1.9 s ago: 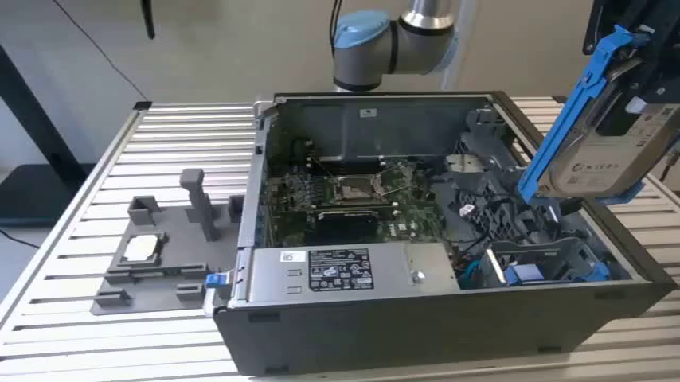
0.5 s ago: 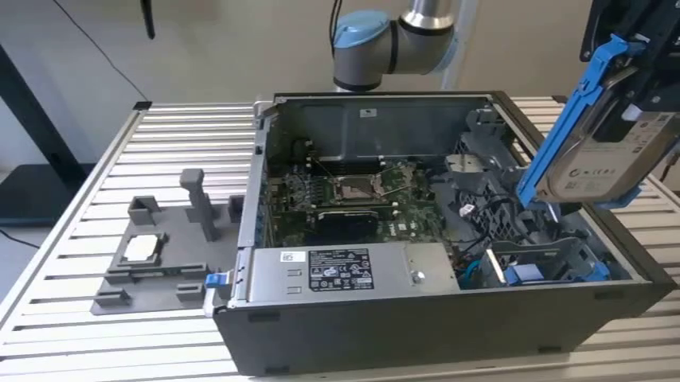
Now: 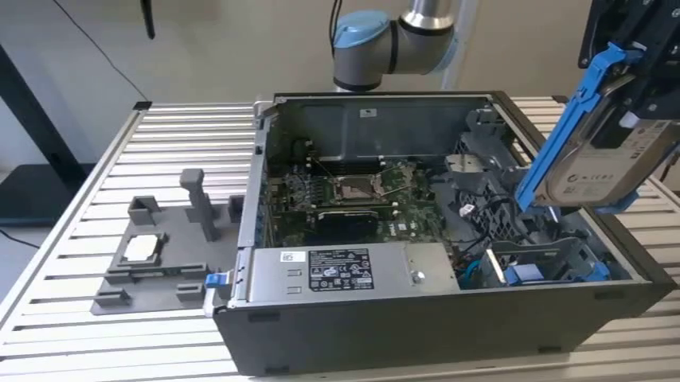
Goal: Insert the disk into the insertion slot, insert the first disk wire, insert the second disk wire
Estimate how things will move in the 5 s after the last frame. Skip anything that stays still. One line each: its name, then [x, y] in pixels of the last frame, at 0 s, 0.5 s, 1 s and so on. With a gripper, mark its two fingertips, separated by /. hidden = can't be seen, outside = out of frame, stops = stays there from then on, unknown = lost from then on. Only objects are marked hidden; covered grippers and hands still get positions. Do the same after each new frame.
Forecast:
hard disk in blue caddy: [616, 137] [613, 143] [610, 150] [606, 157] [603, 164] [600, 167] [597, 171] [594, 175] [592, 179] [590, 182] [588, 184]
gripper: [586, 128]/[602, 143] [585, 134]/[600, 149] [581, 141]/[596, 157] [578, 148]/[593, 164] [576, 154]/[591, 170] [573, 158]/[588, 174] [570, 162]/[585, 178] [567, 166]/[582, 182] [565, 169]/[579, 186] [563, 172]/[577, 188] [561, 174]/[575, 191]

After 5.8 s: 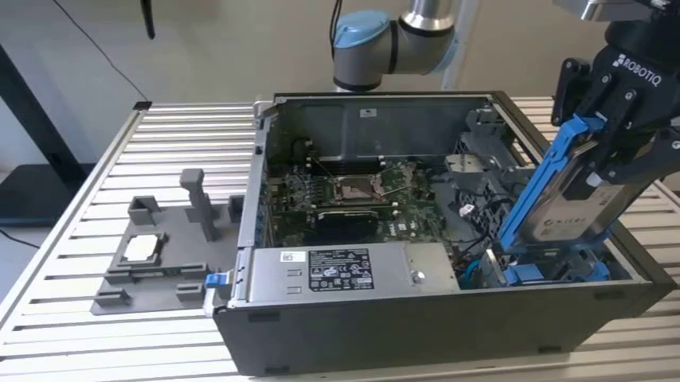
hard disk in blue caddy: [585, 187] [584, 190] [582, 194] [580, 198] [578, 204] [576, 210] [572, 216] [569, 223] [565, 230] [564, 232] [561, 237]
gripper: [559, 177]/[573, 193] [557, 180]/[571, 196] [555, 184]/[569, 201] [553, 189]/[566, 206] [553, 193]/[566, 210] [550, 199]/[563, 215] [546, 205]/[558, 221] [542, 211]/[554, 227] [538, 216]/[549, 233] stops

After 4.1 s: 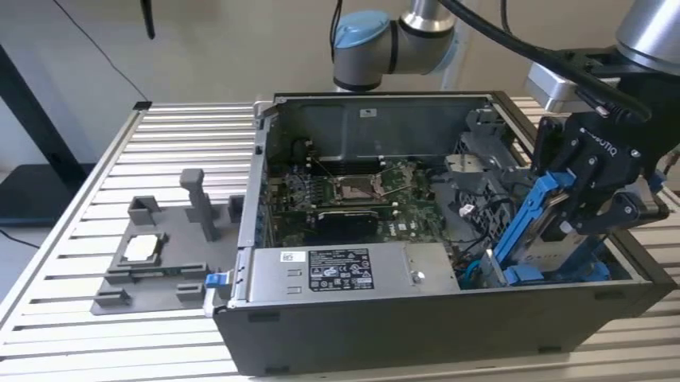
hard disk in blue caddy: [564, 231] [564, 232] [557, 241] [539, 262] [521, 282] [514, 291] stops
gripper: [537, 217]/[549, 234] [536, 219]/[548, 235] [535, 217]/[549, 236] [533, 213]/[552, 240] [536, 208]/[555, 235] [543, 202]/[563, 229] [552, 196]/[573, 222] [552, 183]/[572, 207] [556, 182]/[575, 204] [557, 184]/[577, 207] [559, 187]/[579, 209]

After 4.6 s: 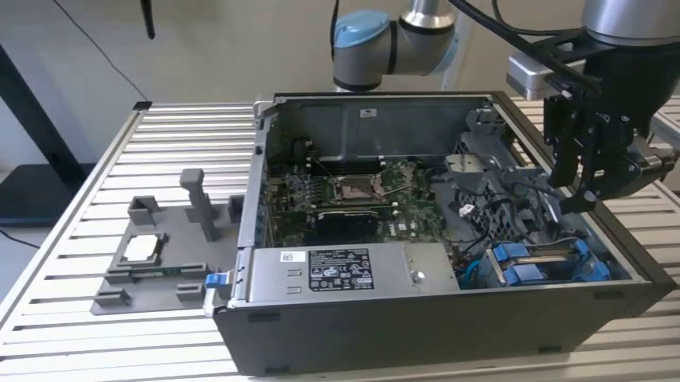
gripper: [558, 185]/[578, 207] [559, 187]/[579, 210] [557, 187]/[578, 209] [556, 187]/[578, 209] [556, 188]/[578, 210] [557, 189]/[579, 212] [557, 190]/[578, 211] [562, 196]/[572, 206] stops

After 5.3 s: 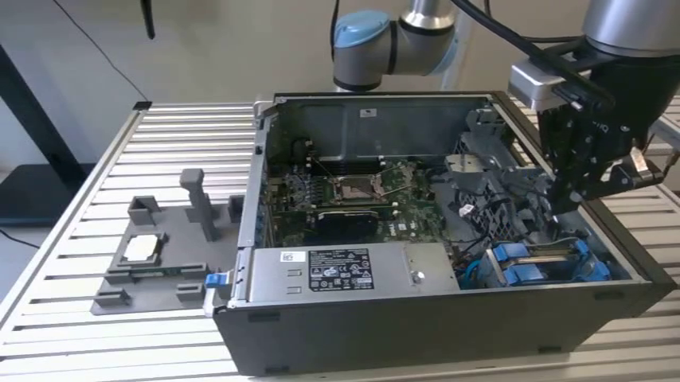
gripper: [556, 201]/[562, 207] [554, 204]/[560, 210] [559, 209]/[564, 215] [558, 214]/[564, 221] [555, 218]/[560, 224] [552, 221]/[557, 227] stops

